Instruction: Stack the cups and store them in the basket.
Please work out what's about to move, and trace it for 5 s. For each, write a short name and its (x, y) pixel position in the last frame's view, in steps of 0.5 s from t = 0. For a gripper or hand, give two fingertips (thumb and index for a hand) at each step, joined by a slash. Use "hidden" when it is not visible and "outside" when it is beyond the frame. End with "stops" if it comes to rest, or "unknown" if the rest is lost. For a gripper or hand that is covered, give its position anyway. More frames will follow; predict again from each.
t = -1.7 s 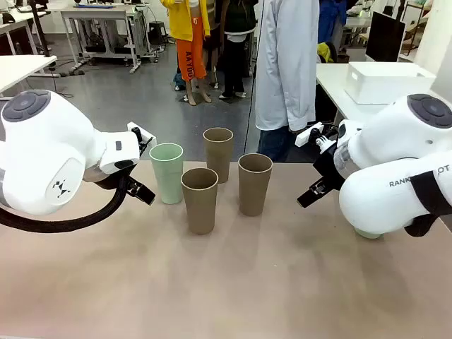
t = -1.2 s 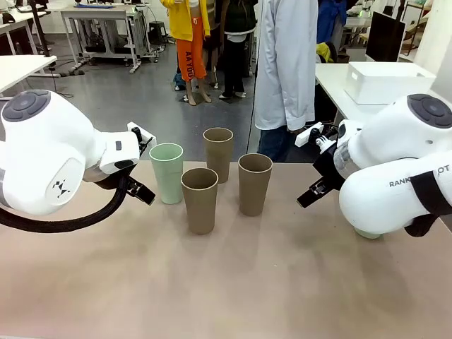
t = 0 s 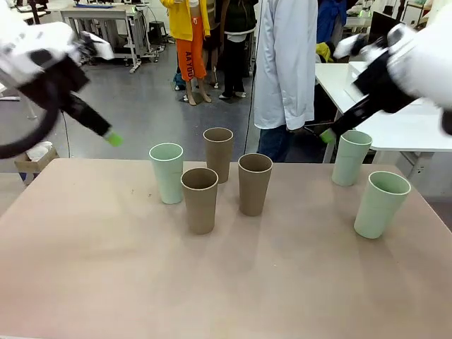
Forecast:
hand on the left: outside outside outside outside outside outside (256, 124)/(251, 126) (237, 140)/(232, 141) (197, 152)/(191, 155) (196, 151)/(191, 154) (196, 155)/(190, 158)
hand on the right: (287, 130)/(291, 133) (287, 130)/(291, 133) (287, 131)/(292, 133) (287, 131)/(292, 133) (287, 131)/(292, 133) outside outside outside (275, 138)/(279, 141) (274, 149)/(278, 152) (275, 145)/(278, 148)
robot's left gripper: (114, 143)/(98, 129) (47, 146)/(49, 130) (33, 169)/(37, 152) stops
robot's right gripper: (349, 124)/(327, 137) (425, 118)/(418, 132) outside outside stops

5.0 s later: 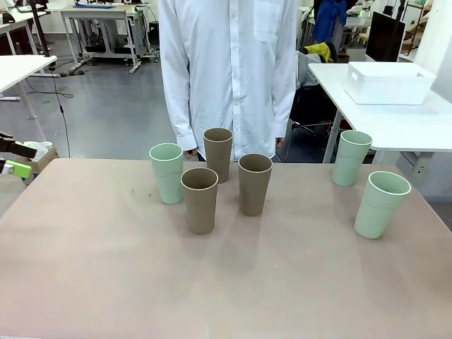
hand on the right: (275, 145)/(278, 148) (274, 148)/(277, 150) (273, 150)/(276, 153) (271, 152)/(275, 155) (273, 155)/(278, 158) stops
robot's left gripper: (30, 172)/(37, 153) (30, 172)/(37, 153) (30, 172)/(37, 153) (52, 170)/(59, 155) (77, 167)/(86, 152) (97, 174)/(105, 157) (92, 173)/(100, 156) (111, 170)/(116, 152) (129, 179)/(134, 159) (137, 176)/(143, 157) (138, 178)/(143, 159)
robot's right gripper: outside outside outside (441, 145)/(440, 159) (418, 149)/(420, 162) (409, 173)/(416, 185) (410, 168)/(417, 181) (416, 175)/(427, 193) (401, 191)/(412, 210) (389, 197)/(400, 216) (389, 198)/(401, 217)

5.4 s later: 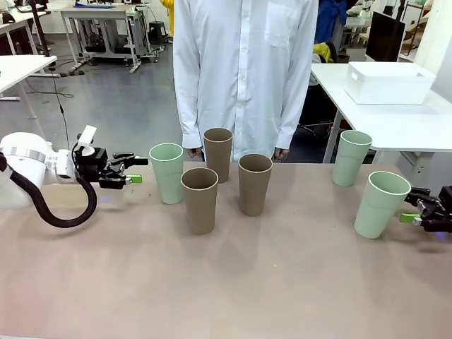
light green cup: (168, 174) (168, 174) (168, 174) (169, 174) (172, 174) (174, 176) stops
light green cup: (380, 204) (380, 204) (380, 204) (379, 204) (379, 204) (375, 203) (373, 203) stops
robot's left gripper: (143, 179)/(149, 162) (148, 180)/(154, 163) (156, 182)/(165, 166) (161, 184)/(171, 168) (170, 184)/(180, 168) (177, 191)/(188, 175) (181, 189)/(192, 174) stops
robot's right gripper: (387, 199)/(400, 218) (383, 198)/(395, 217) (381, 199)/(394, 218) (375, 200)/(388, 220) (370, 201)/(383, 220) (363, 201)/(376, 219) (356, 200)/(370, 218) (354, 201)/(368, 218) (352, 201)/(366, 218) stops

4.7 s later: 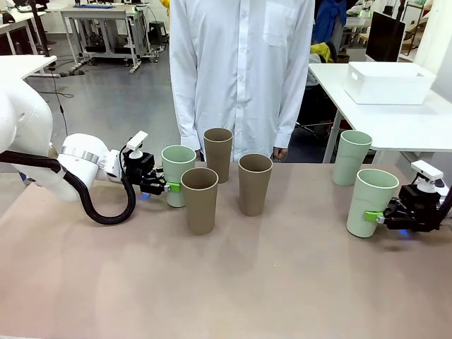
light green cup: (178, 176) (178, 176) (174, 174) (156, 157) (136, 169) (109, 174) (96, 177) stops
light green cup: (370, 203) (370, 203) (371, 199) (376, 175) (352, 179) (359, 181) (391, 186) stops
hand on the left: (200, 156)/(194, 158) (200, 156)/(194, 158) (199, 156)/(194, 158) (198, 156)/(193, 158) (198, 156)/(193, 158) (198, 156)/(193, 158) (198, 156)/(193, 158) (198, 156)/(193, 158) (198, 156)/(193, 158) (200, 143)/(189, 148) (212, 132)/(196, 141)
hand on the right: (274, 156)/(279, 159) (274, 156)/(279, 159) (274, 156)/(279, 159) (274, 156)/(279, 159) (274, 156)/(279, 159) (274, 156)/(279, 159) (274, 156)/(279, 159) (274, 156)/(279, 159) (274, 156)/(279, 159) (292, 146)/(302, 148) (326, 138)/(345, 140)
robot's left gripper: (186, 187)/(193, 178) (181, 189)/(192, 175) (177, 186)/(187, 172) (164, 173)/(172, 154) (145, 186)/(152, 164) (121, 191)/(127, 168) (109, 194)/(116, 171) stops
robot's right gripper: (350, 204)/(358, 213) (351, 202)/(363, 217) (352, 196)/(364, 211) (353, 173)/(359, 189) (331, 178)/(335, 195) (338, 179)/(346, 196) (363, 183)/(377, 202) stops

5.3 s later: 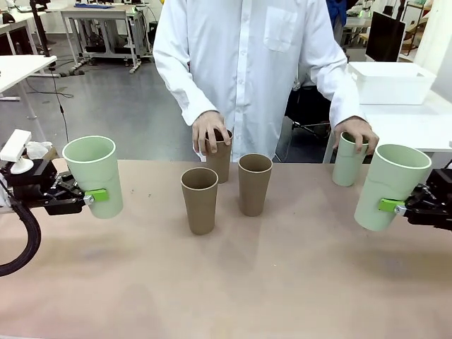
light green cup: (350, 157) (361, 121) (390, 76) (415, 93) (407, 146) (401, 162) stops
brown cup: (218, 155) (195, 119) (138, 81) (86, 91) (88, 129) (90, 155) stops
brown cup: (200, 201) (200, 201) (200, 201) (200, 201) (200, 201) (200, 201) (200, 201) (200, 201) (160, 123) (90, 47) (74, 91)
brown cup: (254, 184) (254, 184) (254, 184) (254, 184) (254, 184) (254, 184) (254, 184) (254, 184) (326, 115) (424, 56) (423, 101)
hand on the left: (228, 143)/(214, 151) (200, 96)/(184, 109) (149, 55)/(117, 51) (115, 77)/(60, 46) (115, 111)/(61, 100) (146, 139)/(104, 143) (222, 149)/(201, 157) (218, 193)/(202, 201) (216, 179)/(201, 186) outside (101, 51)/(50, 33)
hand on the right: (335, 147)/(358, 151) (346, 107)/(372, 106) (371, 62)/(408, 44) (390, 80)/(436, 58) (382, 128)/(428, 130) (340, 143)/(376, 151) (247, 146)/(261, 157) (242, 176)/(258, 182) (253, 155)/(270, 160) outside (402, 59)/(449, 43)

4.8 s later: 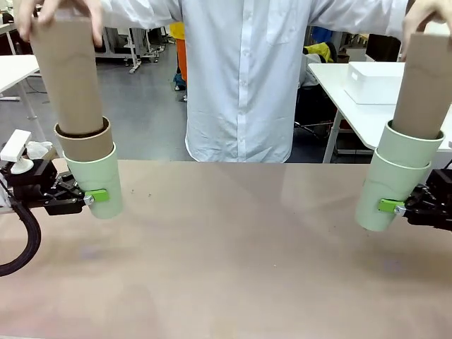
brown cup: (71, 78) (78, 110) (84, 135) stops
brown cup: (427, 89) (418, 118) (412, 141) stops
hand on the left: (98, 45)/(43, 23) (106, 60)/(60, 48) (127, 53)/(95, 53) (181, 67)/(173, 75) (194, 151)/(188, 151) (193, 153)/(187, 155) (196, 156)/(189, 159) (212, 160)/(206, 163) (227, 160)/(222, 164) outside outside
hand on the right: (403, 58)/(450, 39) (401, 62)/(448, 49) (383, 45)/(419, 43) (313, 62)/(322, 73) (280, 149)/(285, 151) (277, 148)/(282, 150) (275, 147)/(280, 150) outside outside outside outside

